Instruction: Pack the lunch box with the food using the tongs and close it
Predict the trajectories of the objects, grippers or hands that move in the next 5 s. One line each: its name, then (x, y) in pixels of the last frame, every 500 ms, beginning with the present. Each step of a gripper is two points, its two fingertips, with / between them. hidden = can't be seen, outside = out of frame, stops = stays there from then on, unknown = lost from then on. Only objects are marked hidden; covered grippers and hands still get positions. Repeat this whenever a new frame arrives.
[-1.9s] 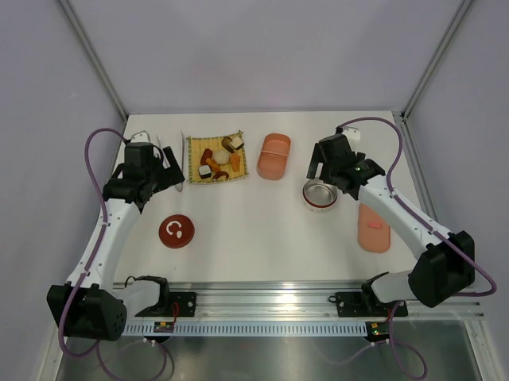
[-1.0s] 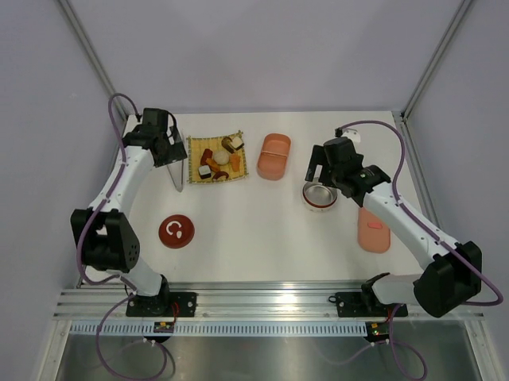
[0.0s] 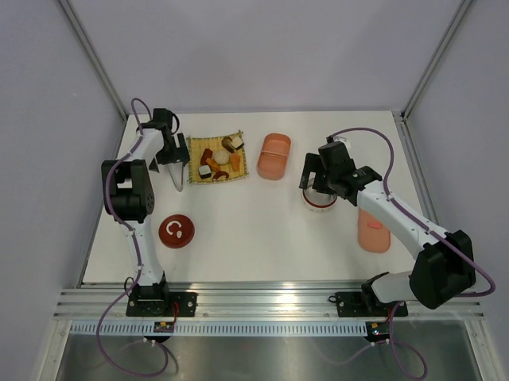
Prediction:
metal tongs: (174, 161) (170, 161) (169, 161) (161, 160) (173, 149) (196, 156) (214, 160) (224, 161) (228, 167) stops
robot's left gripper: (159, 171)/(183, 165) (159, 175)/(180, 169) (161, 170)/(178, 165) (158, 167)/(163, 166) (179, 156)/(192, 155) (193, 166)/(207, 166) (214, 170)/(226, 170) (221, 172)/(234, 172) (222, 176)/(234, 175) stops
robot's right gripper: (302, 183)/(328, 187) (298, 183)/(324, 189) (298, 183)/(323, 189) (298, 183)/(324, 189) (306, 178)/(331, 185) (311, 176)/(337, 184) (313, 178)/(340, 186) stops

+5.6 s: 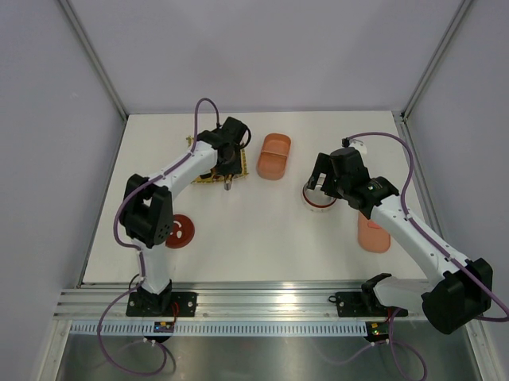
metal tongs: (231, 168) (236, 170) (242, 172) (284, 176) (299, 189) (302, 189) (298, 177) (245, 148) (207, 151) (204, 154) (204, 157)
orange fried food piece: hidden hidden (253, 164) (301, 167) (317, 184) (321, 195) (327, 195) stops
robot's left gripper: (226, 174)/(235, 174) (222, 170)/(231, 169) (236, 176)/(246, 177) (276, 176)/(285, 179) (292, 191)/(300, 195) (292, 192)/(304, 197) (296, 186)/(302, 188) (236, 151)/(243, 151) (202, 155)/(212, 154) (196, 161)/(209, 162) (197, 165)/(208, 166)
robot's right gripper: (310, 181)/(336, 189) (310, 181)/(336, 189) (330, 178)/(356, 189) (355, 172)/(378, 188) (360, 170)/(383, 187) (360, 170)/(384, 187) (360, 170)/(384, 187) (359, 168)/(383, 185) (354, 168)/(378, 185) (349, 170)/(372, 186) (348, 170)/(371, 186)

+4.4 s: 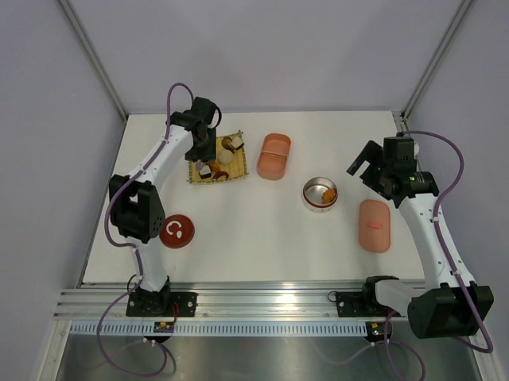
metal tongs: (204, 154) (204, 157) (204, 156) (200, 142) (220, 150) (271, 163) (297, 179) (303, 187) (300, 182) (271, 157) (238, 151)
dark red meat piece: (206, 156) hidden hidden hidden hidden (305, 160) (312, 176) (316, 190) stops
robot's left gripper: (196, 161)/(209, 161) (196, 165)/(209, 165) (198, 164)/(205, 164) (194, 152)/(201, 152) (210, 154)/(218, 155) (266, 166)/(274, 168) (293, 185)/(300, 187) (294, 190)/(306, 192) (294, 191)/(304, 193) (261, 159)/(271, 161) (225, 152)/(237, 153)
robot's right gripper: (350, 169)/(373, 186) (348, 170)/(371, 186) (348, 170)/(371, 186) (348, 172)/(371, 188) (350, 174)/(373, 191) (355, 175)/(379, 193) (358, 178)/(382, 195) (359, 178)/(383, 195) (360, 178)/(383, 195) (360, 178)/(383, 195) (355, 178)/(379, 195)

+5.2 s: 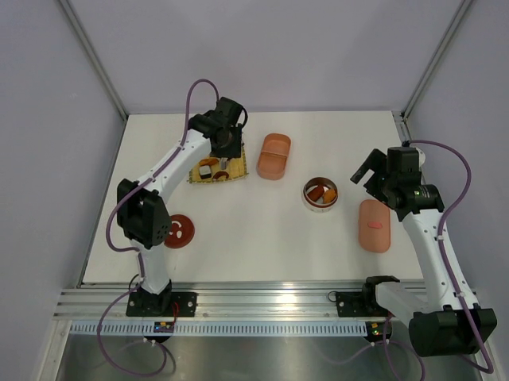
metal tongs: (227, 148) (225, 150) (223, 158) (220, 156) (215, 146) (226, 146) (255, 157) (288, 176) (302, 189) (303, 192) (295, 181)
round cream bun: hidden hidden hidden hidden hidden hidden (267, 146) (307, 170) (320, 188) (317, 195) (316, 196)
robot's left gripper: (223, 156)/(235, 156) (218, 155)/(233, 155) (215, 162)/(230, 162) (216, 165)/(223, 165) (207, 155)/(213, 155) (223, 151)/(229, 151) (246, 153)/(252, 154) (286, 180)/(292, 183) (296, 192)/(301, 195) (291, 190)/(303, 197) (295, 187)/(305, 193)

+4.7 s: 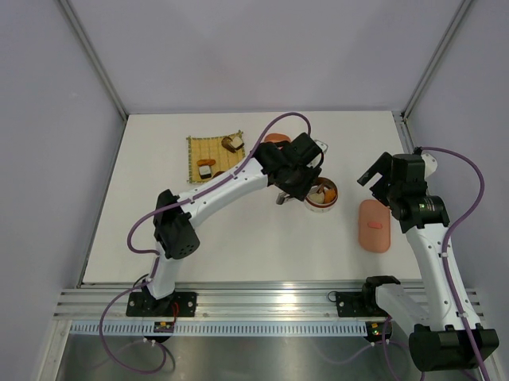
metal tongs: (303, 191) (288, 172) (249, 149) (228, 140) (229, 143) (230, 144) (228, 147) (225, 150) stops
robot's left gripper: (292, 191)/(304, 197) (292, 179)/(301, 184) (231, 151)/(242, 152) (223, 150)/(236, 149) (224, 152)/(238, 151) (223, 153)/(237, 150) (226, 151)/(237, 150) (224, 160)/(232, 159) (216, 161)/(225, 160) stops
robot's right gripper: (363, 177)/(386, 196) (361, 177)/(384, 196) (357, 178)/(379, 196) (354, 179)/(377, 197) (353, 180)/(376, 197) (351, 179)/(374, 196) stops

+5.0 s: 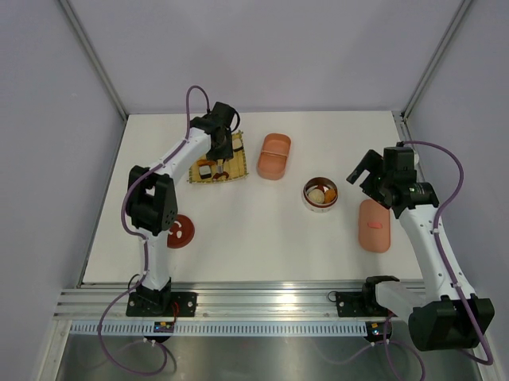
metal tongs: (222, 151) (223, 147) (223, 150) (215, 136) (248, 143) (265, 151) (269, 151) (269, 147) (270, 145) (262, 147) (221, 158)
dark brown shrimp: hidden hidden hidden (218, 117) (258, 126) (274, 139) hidden (279, 147) stops
robot's left gripper: (216, 160)/(226, 159) (216, 156)/(227, 156) (219, 158)/(225, 158) (208, 144)/(215, 144) (240, 149)/(247, 149) (258, 158)/(264, 159) (261, 157)/(271, 159) (263, 154)/(273, 156) (265, 149)/(271, 149) (260, 154)/(265, 155) (211, 161)/(220, 161)

